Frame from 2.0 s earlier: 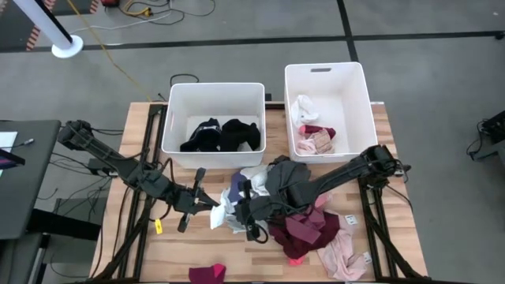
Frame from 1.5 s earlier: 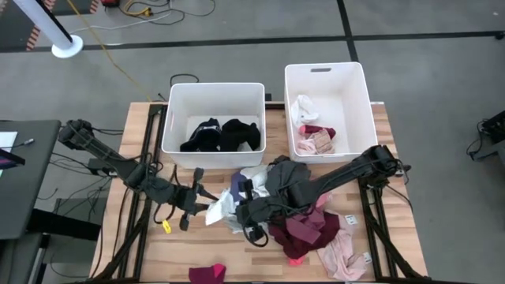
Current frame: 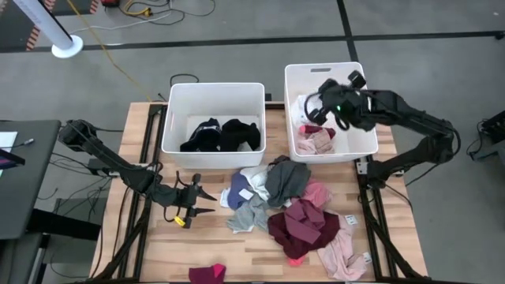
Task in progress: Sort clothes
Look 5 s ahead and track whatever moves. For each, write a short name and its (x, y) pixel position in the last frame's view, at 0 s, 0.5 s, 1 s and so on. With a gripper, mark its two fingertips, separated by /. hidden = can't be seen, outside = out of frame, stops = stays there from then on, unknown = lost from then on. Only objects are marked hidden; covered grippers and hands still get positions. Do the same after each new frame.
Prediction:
small white cloth: (316, 106) (323, 96) (325, 101) (325, 107) (325, 110) stops
robot's right gripper: (323, 88)/(323, 88) (335, 86)/(335, 86) (334, 92)/(334, 92) (334, 96)/(334, 96) (330, 97)/(331, 97) (327, 106)/(335, 101) (315, 100)/(324, 94) (306, 128)/(312, 118) (298, 188)/(298, 174) (294, 196)/(294, 184) (285, 192)/(285, 181)

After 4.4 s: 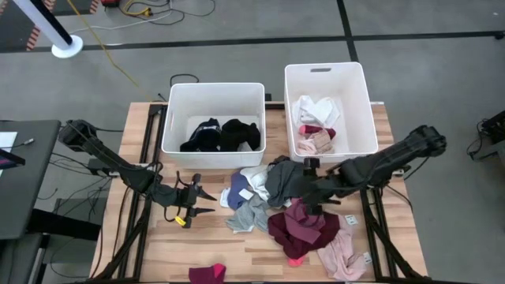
dark grey garment: (286, 181) (286, 181) (286, 181) (284, 181) (273, 187) (256, 190) (248, 194) (252, 199) (248, 198) (232, 167) (211, 127)
robot's left gripper: (217, 201)/(215, 210) (217, 201)/(215, 210) (217, 201)/(215, 210) (218, 201)/(216, 210) (222, 193)/(220, 204) (226, 180)/(224, 198) (244, 186)/(240, 207) (266, 198)/(263, 212) (253, 197)/(252, 197) (229, 155)/(229, 155) (211, 101)/(211, 101)
robot's right gripper: (297, 194)/(297, 182) (286, 194)/(285, 183) (285, 184)/(285, 181) (276, 184)/(276, 184) (257, 186)/(257, 186) (246, 177)/(246, 177) (238, 173)/(238, 173) (242, 186)/(242, 186) (263, 212)/(263, 209) (279, 219)/(278, 211) (286, 224)/(285, 217)

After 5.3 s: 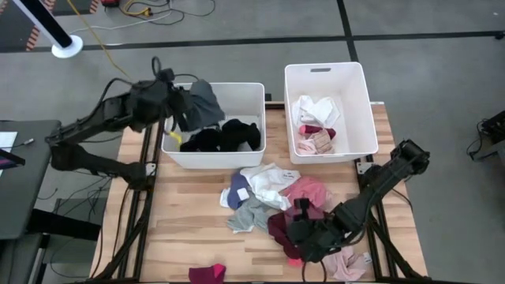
dark grey garment: (198, 106) (199, 118) (199, 129) (199, 133) stops
robot's left gripper: (200, 92)/(200, 92) (197, 105)/(197, 105) (203, 123)/(203, 124) (204, 137)/(205, 138) (204, 137)/(204, 141) (202, 108)/(204, 119) (184, 100)/(188, 113) (184, 135)/(181, 149) (200, 174)/(193, 187) (206, 214)/(198, 226) (208, 247)/(199, 258)
robot's right gripper: (286, 232)/(286, 225) (284, 240)/(283, 233) stops

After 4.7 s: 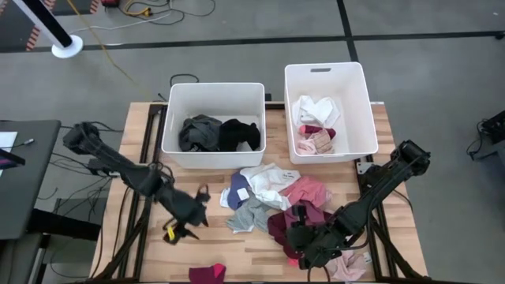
maroon and pink sock: (207, 275) (209, 275) (211, 276) (214, 276) (220, 259) (223, 239) (225, 210) (228, 200) (231, 194) (233, 194) (235, 194)
robot's left gripper: (207, 228)/(199, 240) (210, 256)/(202, 267) (221, 259)/(213, 270) (220, 271)/(219, 273) (220, 262)/(220, 262) (220, 234)/(220, 234) (219, 203)/(219, 203) (222, 191)/(222, 191) (226, 188)/(226, 188) stops
robot's right gripper: (281, 241)/(280, 234) (281, 241)/(280, 234) (282, 243)/(281, 236) (282, 249)/(281, 241) (280, 250)/(279, 243) (266, 249)/(265, 240) (245, 229)/(244, 211) (237, 216)/(238, 198) (232, 211)/(234, 194) (233, 207)/(234, 196) (233, 203)/(233, 201)

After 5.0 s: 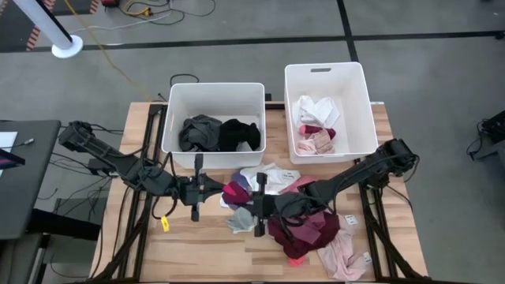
maroon and pink sock: (235, 194) (235, 196) (236, 209) (242, 204) (260, 182) (275, 165) (286, 156) (298, 144) (309, 131) (319, 118) (331, 101)
robot's left gripper: (229, 188)/(229, 188) (228, 190)/(227, 193) (217, 203)/(214, 214) (213, 199)/(210, 210) (211, 201)/(209, 212) stops
robot's right gripper: (233, 203)/(233, 201) (234, 203)/(234, 203) (237, 207)/(237, 207) (242, 196)/(242, 196) (258, 174)/(258, 174) (277, 156)/(277, 156) (286, 147)/(286, 147) (299, 134)/(299, 134) (312, 123)/(312, 123) (325, 112)/(325, 112) (336, 97)/(336, 97)

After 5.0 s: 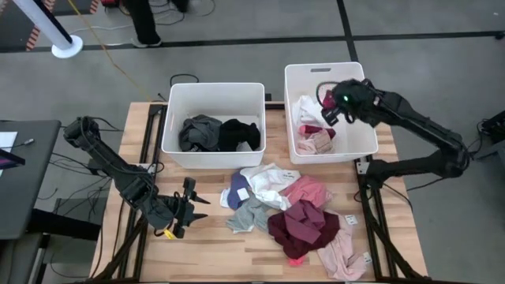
maroon and pink sock: (331, 101) (328, 106) (330, 110) (329, 120) stops
robot's right gripper: (336, 97)/(336, 97) (332, 100)/(332, 100) (333, 102)/(334, 101) (331, 106)/(339, 100) (327, 106)/(336, 99) (312, 155)/(316, 143) (309, 202)/(308, 187) (287, 215)/(287, 202) (276, 206)/(278, 194) (275, 204)/(277, 193) (276, 199)/(276, 199)

